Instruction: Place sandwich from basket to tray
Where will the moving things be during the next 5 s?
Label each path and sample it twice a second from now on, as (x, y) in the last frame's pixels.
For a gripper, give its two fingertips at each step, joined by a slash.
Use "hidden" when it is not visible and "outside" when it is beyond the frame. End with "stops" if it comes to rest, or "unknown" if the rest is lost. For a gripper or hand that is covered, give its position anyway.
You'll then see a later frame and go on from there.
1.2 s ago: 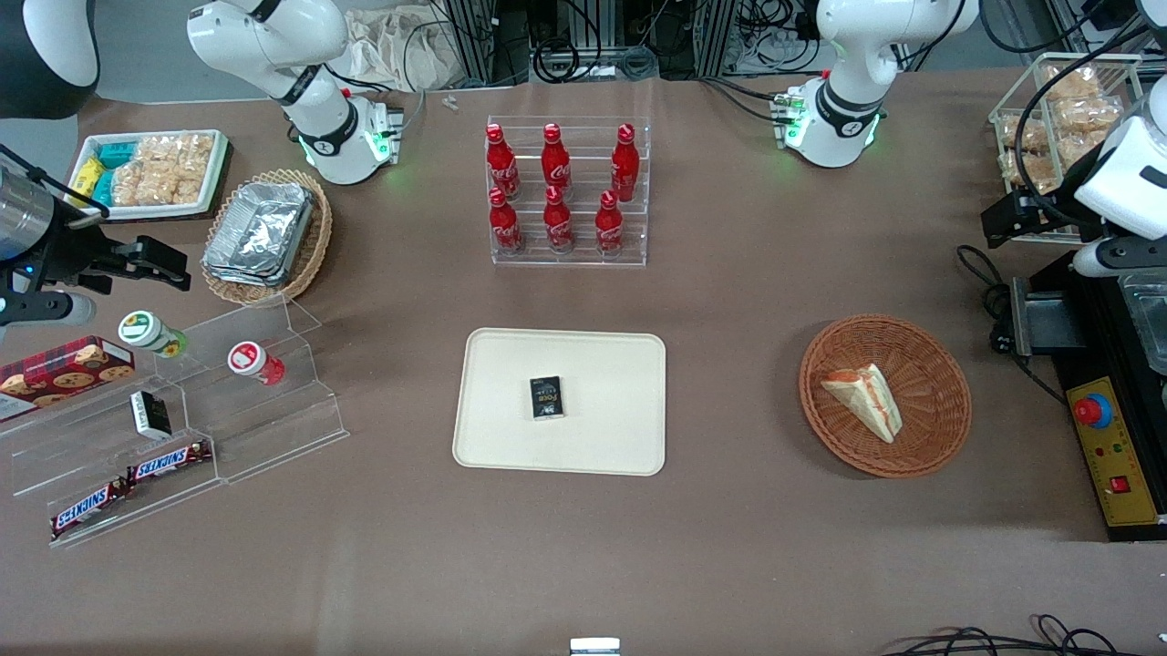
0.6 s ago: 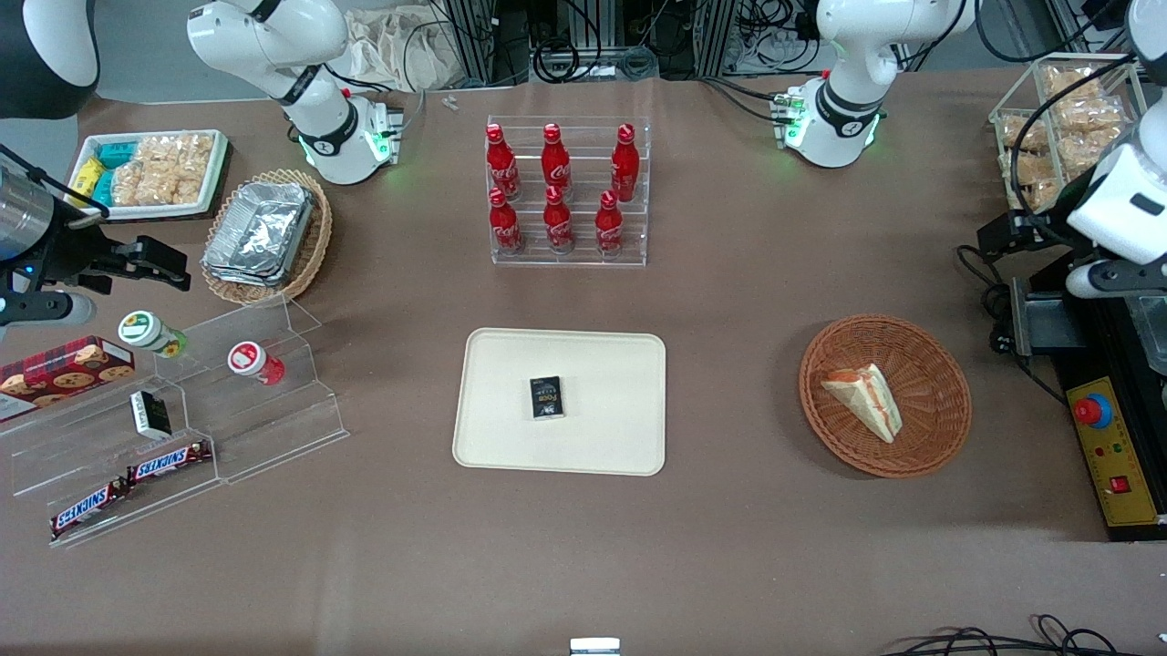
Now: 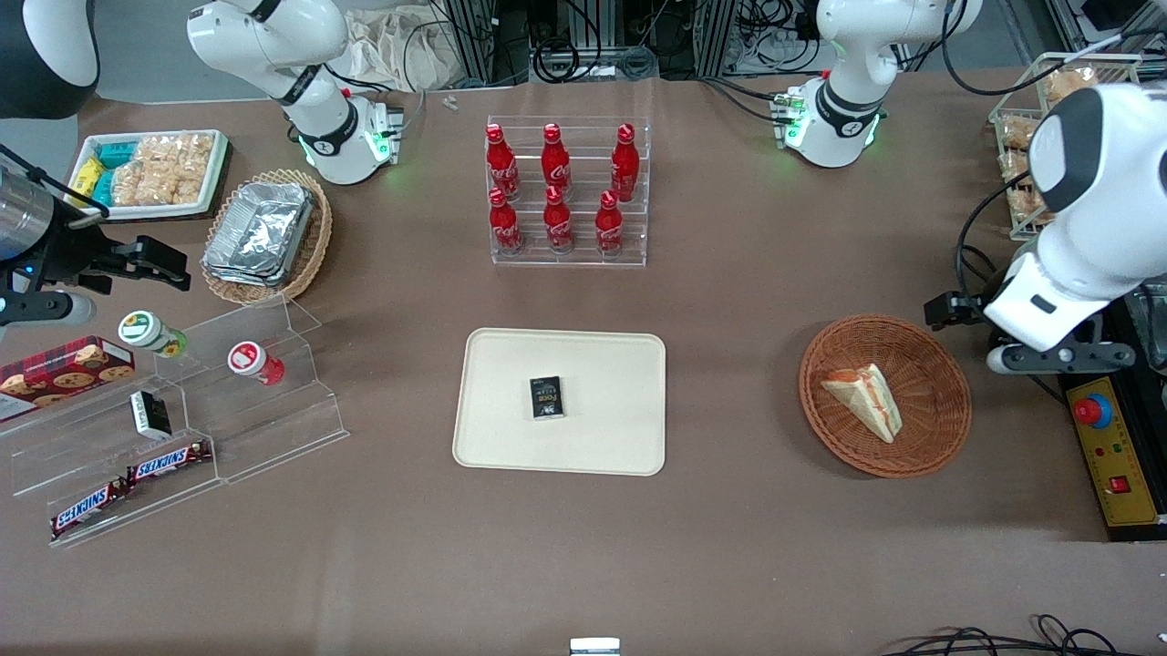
wrapped triangular sandwich: (866, 399) (866, 399) (866, 399) (866, 399) (839, 398) (787, 395) (736, 392) (647, 401) (631, 406) stops
gripper: (932, 334)/(1000, 331) (887, 346)/(946, 340) (856, 402)/(897, 375) (847, 400)/(877, 377) (872, 380)/(886, 370) (882, 352)/(891, 347) (743, 363)/(754, 362) (636, 371)/(645, 373) (631, 389)/(639, 391) (622, 382)/(663, 390) (707, 365)/(769, 374)

